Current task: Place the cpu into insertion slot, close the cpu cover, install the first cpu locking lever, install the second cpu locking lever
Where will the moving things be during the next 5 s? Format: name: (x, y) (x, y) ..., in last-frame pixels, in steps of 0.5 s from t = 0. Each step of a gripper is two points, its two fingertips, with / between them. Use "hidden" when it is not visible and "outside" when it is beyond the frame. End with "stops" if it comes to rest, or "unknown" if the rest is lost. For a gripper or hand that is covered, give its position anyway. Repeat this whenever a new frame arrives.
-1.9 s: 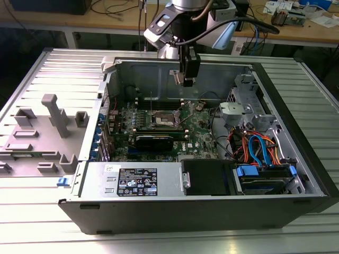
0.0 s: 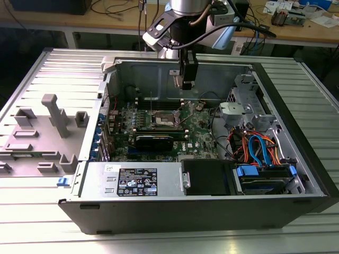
square silver CPU: (184, 81) (182, 82) (180, 83) (178, 83) (177, 85) (176, 88) (175, 90) (174, 92) (173, 94) stops
gripper: (186, 89)/(184, 78) (186, 90)/(184, 79) (184, 90)/(182, 79) (179, 91)/(178, 81) (178, 95)/(177, 84) (178, 95)/(176, 84) (175, 97)/(174, 86) (175, 100)/(173, 89) (172, 103)/(171, 92) stops

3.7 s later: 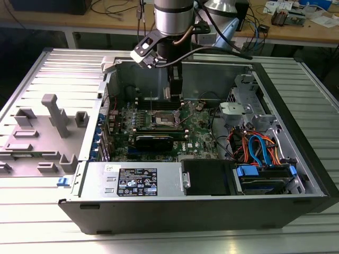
square silver CPU: (173, 93) (173, 94) (172, 95) (171, 96) (171, 97) (170, 98) (170, 100) (169, 101) (168, 102) (168, 104) (168, 106)
gripper: (174, 101)/(173, 90) (172, 104)/(170, 93) (172, 104)/(170, 93) (172, 104)/(170, 93) (172, 104)/(170, 93) (171, 105)/(170, 94) (171, 107)/(170, 96) (170, 108)/(169, 97) (169, 110)/(168, 99) (169, 111)/(168, 101) (169, 113)/(168, 102)

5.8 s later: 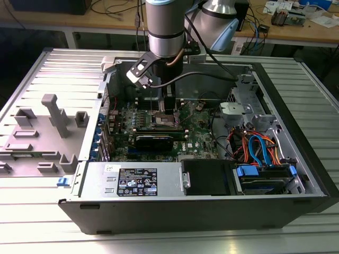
square silver CPU: (168, 106) (168, 106) (168, 107) (167, 109) (167, 111) (166, 113) (165, 115) stops
gripper: (169, 113)/(168, 103) (169, 114)/(168, 103) (169, 115)/(168, 104) (169, 116)/(168, 106) (168, 118)/(167, 108) (167, 121)/(166, 110) (166, 122)/(166, 112) stops

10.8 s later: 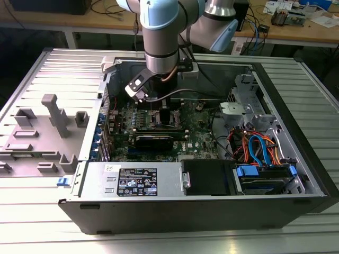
gripper: (166, 125)/(165, 111) (165, 125)/(164, 111) (165, 125)/(165, 112) (166, 125)/(165, 112) (166, 125)/(165, 111) (166, 124)/(165, 111) (166, 124)/(166, 111) (166, 124)/(166, 111) (166, 124)/(166, 111) (166, 122)/(165, 110) (165, 115)/(165, 113)

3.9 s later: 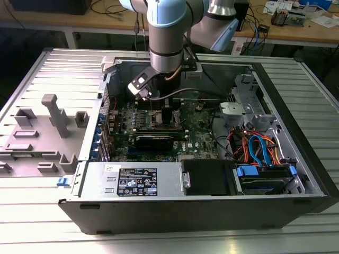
gripper: (166, 124)/(166, 111) (166, 124)/(165, 110) (165, 116)/(164, 112) (165, 114)/(165, 114) (165, 114)/(165, 114) (165, 114)/(165, 114) (165, 114)/(165, 114) (165, 112)/(165, 112) (165, 109)/(165, 109) (166, 106)/(166, 106) (172, 106)/(172, 106)

